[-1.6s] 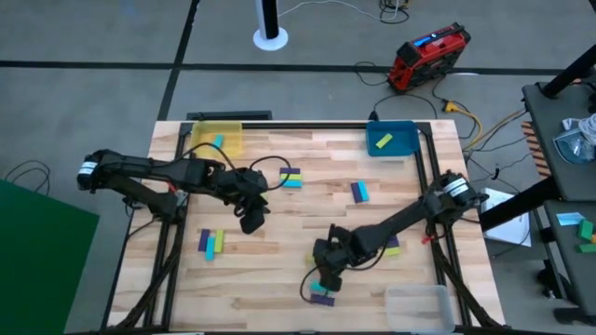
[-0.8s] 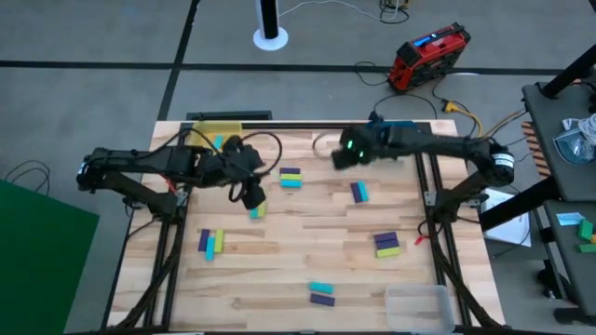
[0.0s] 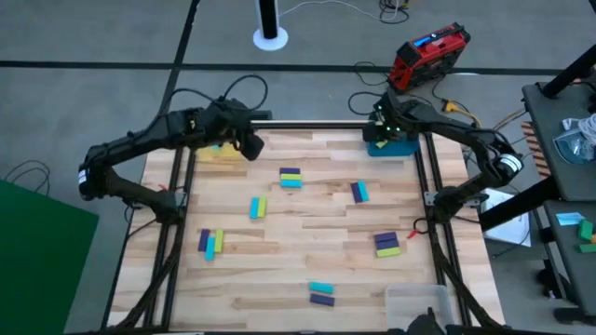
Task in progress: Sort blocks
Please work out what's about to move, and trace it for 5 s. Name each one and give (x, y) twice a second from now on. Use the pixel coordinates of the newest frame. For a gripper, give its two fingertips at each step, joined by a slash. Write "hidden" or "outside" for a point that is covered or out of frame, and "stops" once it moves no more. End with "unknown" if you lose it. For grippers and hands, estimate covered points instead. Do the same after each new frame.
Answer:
lime green block: (387, 124) (392, 132) (396, 139) stops
left gripper: (253, 131)/(237, 149) (251, 130)/(234, 147) (250, 129)/(233, 145) (250, 129)/(233, 145) (250, 130)/(233, 146) (245, 133)/(226, 148) (236, 148)/(214, 160) (230, 172)/(207, 183) (229, 181)/(206, 191) (230, 165)/(205, 172) (228, 170)/(204, 178)
right gripper: (386, 120)/(389, 128) (390, 128)/(393, 136) (393, 135)/(397, 143) (393, 135)/(400, 146) (386, 127)/(396, 143) (367, 117)/(379, 137) (340, 107)/(353, 124) (330, 105)/(347, 120) (329, 121)/(351, 134) (351, 125)/(371, 141) (358, 126)/(379, 144)

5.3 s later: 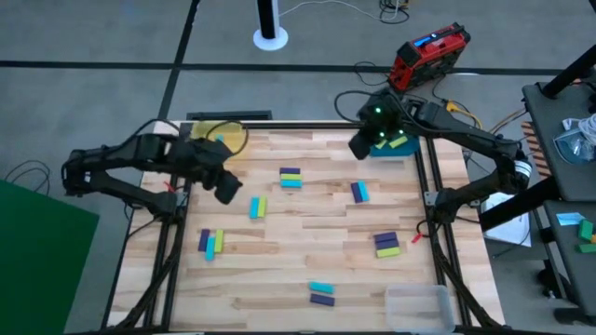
left gripper: (226, 177)/(204, 186) (265, 190)/(236, 196) (257, 194)/(225, 201) stops
right gripper: (360, 128)/(381, 145) (369, 152)/(388, 171) (379, 178)/(399, 196) (384, 194)/(397, 213) (386, 204)/(395, 223) (382, 211)/(387, 230) (381, 220)/(385, 237) (381, 224)/(384, 239) (379, 226)/(382, 238) stops

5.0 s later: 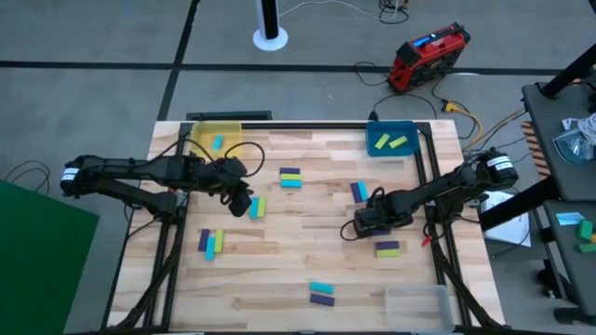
purple block: (379, 232) (381, 228) (387, 224) hidden (419, 306) stops
right gripper: (378, 227)/(380, 236) (380, 223)/(382, 233) (386, 220)/(388, 229) (413, 254)/(414, 263) (417, 288)/(418, 297) (419, 304)/(421, 312) (419, 304)/(421, 312) (419, 301)/(421, 311) (419, 297)/(422, 311) (419, 294)/(423, 310) (407, 270)/(412, 286)

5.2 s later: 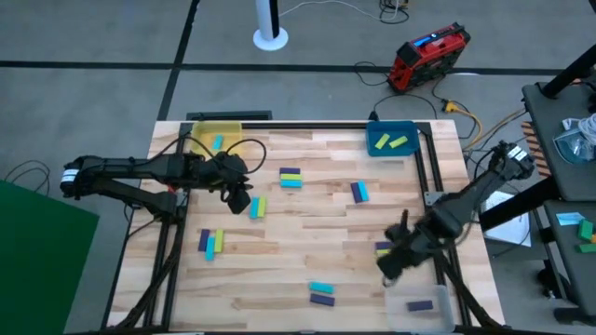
left gripper: (252, 187)/(222, 199) (241, 189)/(213, 199) (229, 193)/(203, 200) (219, 204)/(189, 207) (220, 213)/(193, 212) (223, 223)/(201, 220) (223, 231)/(206, 227) (224, 235)/(209, 232) (225, 237)/(215, 235) (226, 238)/(218, 236) (231, 195)/(223, 194)
right gripper: (399, 254)/(404, 271) (376, 211)/(385, 226) (358, 175)/(368, 190) stops

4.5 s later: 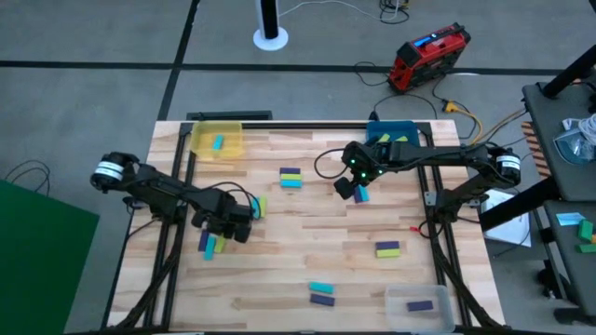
lime green block: (221, 242) hidden hidden hidden (306, 129) (316, 125) (317, 126) (316, 130) (316, 131) (316, 131) (318, 127)
left gripper: (226, 238)/(218, 236) (231, 195)/(223, 194) (236, 151)/(229, 152) (271, 131)/(267, 136) (308, 119)/(307, 127) (317, 116)/(315, 124) stops
right gripper: (356, 174)/(367, 189) (356, 174)/(367, 189) (357, 175)/(368, 190) (350, 155)/(354, 175) (339, 133)/(337, 158) (320, 125)/(318, 150) (312, 124)/(307, 148) (312, 124)/(307, 148) (313, 124)/(309, 145) (315, 125)/(312, 141) (318, 125)/(315, 137)

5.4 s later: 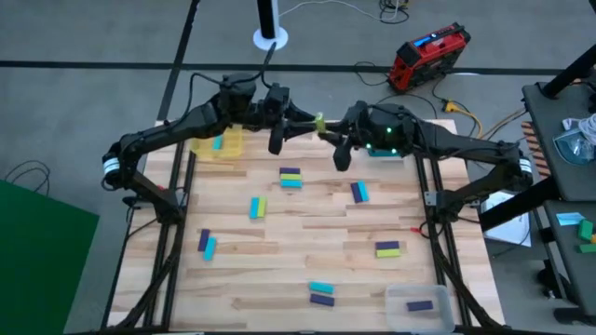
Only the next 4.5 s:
lime green block: (320, 125) (378, 110) (387, 129) (386, 132) (383, 136) hidden hidden hidden hidden hidden
left gripper: (318, 118)/(316, 128) (298, 125)/(301, 131) (282, 135)/(288, 145) (266, 139)/(254, 146) (266, 139)/(253, 146) (267, 148)/(247, 156) (259, 171)/(232, 179) (234, 198)/(205, 202) (220, 214)/(192, 213) (218, 222)/(192, 218)
right gripper: (320, 126)/(318, 134) (375, 106)/(376, 115) (386, 125)/(388, 134) (386, 128)/(387, 136) (379, 122)/(386, 136) (364, 129)/(375, 145) (353, 145)/(366, 160) (350, 151)/(363, 166) stops

